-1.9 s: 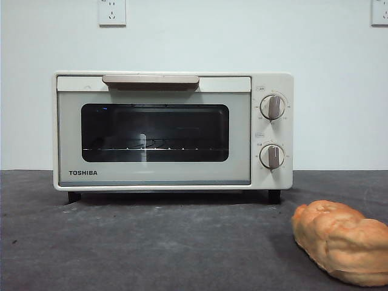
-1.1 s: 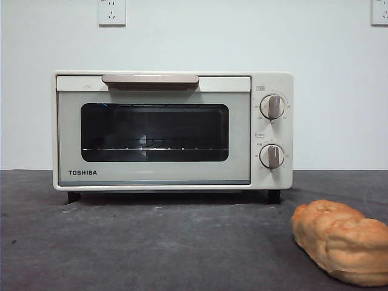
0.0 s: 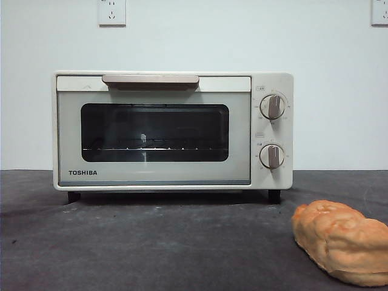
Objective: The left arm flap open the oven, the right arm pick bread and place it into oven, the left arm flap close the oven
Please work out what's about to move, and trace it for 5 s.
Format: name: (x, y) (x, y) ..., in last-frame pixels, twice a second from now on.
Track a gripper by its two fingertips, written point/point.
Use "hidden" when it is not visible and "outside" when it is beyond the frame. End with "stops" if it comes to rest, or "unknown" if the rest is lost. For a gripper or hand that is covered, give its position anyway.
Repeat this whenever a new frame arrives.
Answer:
golden bread loaf: (344, 242) (344, 242) (344, 242) (344, 242) (344, 242) (343, 239) (333, 133) (335, 77) (337, 70) stops
left gripper: outside outside outside outside outside outside (41, 13)/(38, 19) (99, 30)/(96, 35) (126, 53)/(123, 58) (138, 73)/(135, 77) (147, 73)/(144, 78)
right gripper: outside outside outside (327, 132)/(380, 156) (292, 214)/(356, 214) (303, 233)/(349, 227) (295, 129)/(340, 123) (297, 75)/(345, 67) (299, 69)/(348, 61) stops

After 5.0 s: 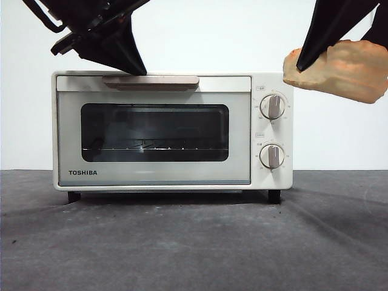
golden bread loaf: (337, 70) (337, 70) (335, 70) (318, 70) (275, 84) (209, 114) (186, 134) (186, 141) stops
oven door with glass window: (154, 130) (151, 130) (144, 148) (144, 181) (144, 201) stops
left gripper: (146, 73)/(143, 78) (158, 77)/(154, 81) (143, 123)/(138, 128) (111, 86)/(106, 92) (93, 65)/(88, 70) outside outside outside (7, 59)/(4, 64) (10, 71)/(7, 76) (5, 94)/(3, 98)
right gripper: (299, 69)/(348, 61) (299, 69)/(348, 61) (298, 68)/(346, 61) (282, 66)/(330, 61) (244, 80)/(288, 79) (188, 110)/(222, 113) (168, 126)/(203, 133) (168, 117)/(210, 127) (192, 68)/(237, 81) (236, 4)/(273, 27) (283, 18)/(297, 28)

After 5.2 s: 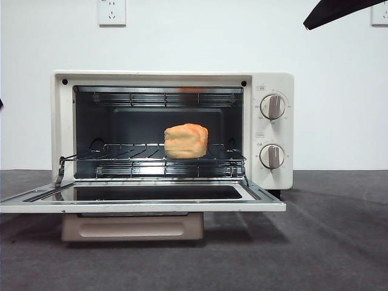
golden bread loaf: (186, 141) (186, 141) (186, 141) (187, 137) (187, 131) (186, 131) (186, 135) stops
oven door with glass window: (144, 201) (144, 201) (144, 201) (144, 186) (146, 155) (151, 131) stops
left gripper: (2, 104)/(1, 109) (13, 184)/(9, 190) (30, 217)/(25, 224) (40, 205)/(35, 211) (50, 180)/(46, 186) (58, 149)/(56, 154) (62, 115)/(60, 120) (54, 60)/(52, 65) (45, 25)/(42, 31) outside outside
right gripper: (305, 24)/(309, 28) (305, 24)/(309, 28) (305, 24)/(309, 28) (305, 24)/(308, 28) (304, 24)/(308, 28) (304, 24)/(308, 28) (305, 24)/(308, 28) (301, 18)/(304, 23) (296, 12)/(299, 17) (295, 11)/(299, 16) (288, 8)/(292, 13)

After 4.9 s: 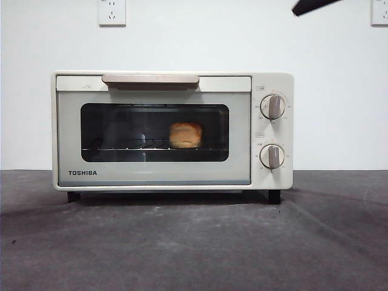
right gripper: (293, 10)/(296, 15) (278, 1)/(283, 7) (278, 1)/(283, 7) (278, 1)/(283, 7) (278, 1)/(283, 7) (278, 1)/(283, 7) (278, 1)/(282, 7) (278, 1)/(282, 7) (278, 1)/(282, 7) (278, 1)/(282, 7) outside

